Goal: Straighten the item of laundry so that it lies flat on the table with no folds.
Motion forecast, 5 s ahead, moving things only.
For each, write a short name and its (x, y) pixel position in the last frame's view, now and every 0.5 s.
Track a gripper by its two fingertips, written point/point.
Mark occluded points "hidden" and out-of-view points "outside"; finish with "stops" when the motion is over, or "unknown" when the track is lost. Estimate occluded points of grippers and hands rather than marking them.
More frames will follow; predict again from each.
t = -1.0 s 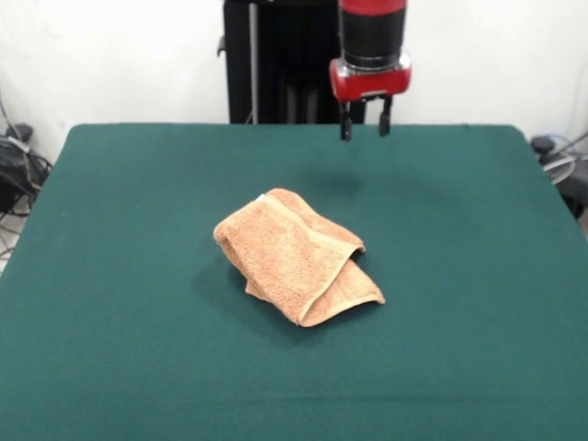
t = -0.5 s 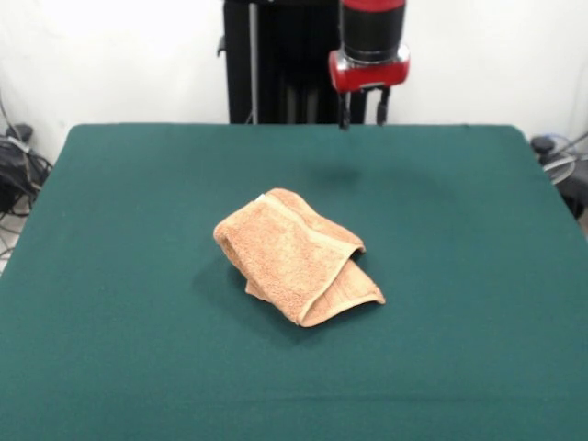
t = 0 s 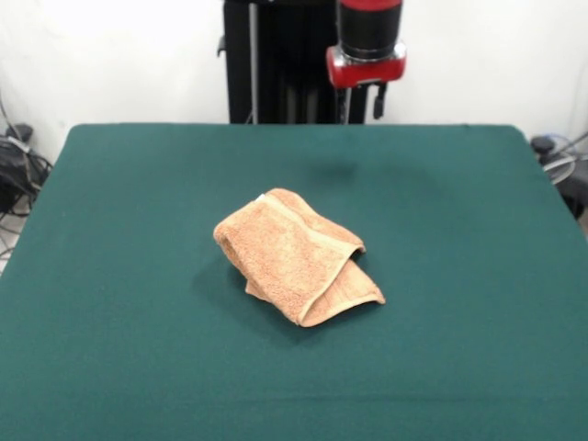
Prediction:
gripper: (378, 117)/(352, 122) (370, 118)/(344, 122) (370, 107)/(345, 112) (369, 98)/(345, 103) (370, 98)/(345, 103) (372, 111)/(347, 115) (373, 146)/(349, 151) (370, 169)/(345, 174) (370, 171)/(345, 176) (370, 171)/(345, 177) (370, 176)/(344, 181)

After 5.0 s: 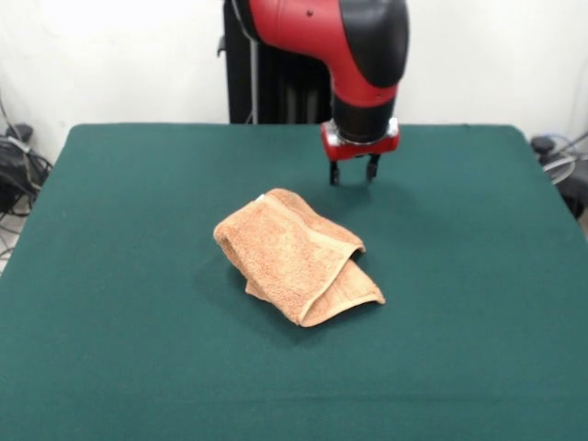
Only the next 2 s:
gripper: (371, 178)/(345, 184) (387, 184)/(361, 189) (395, 188)/(368, 192) (390, 187)/(362, 192) (354, 187)/(324, 190)

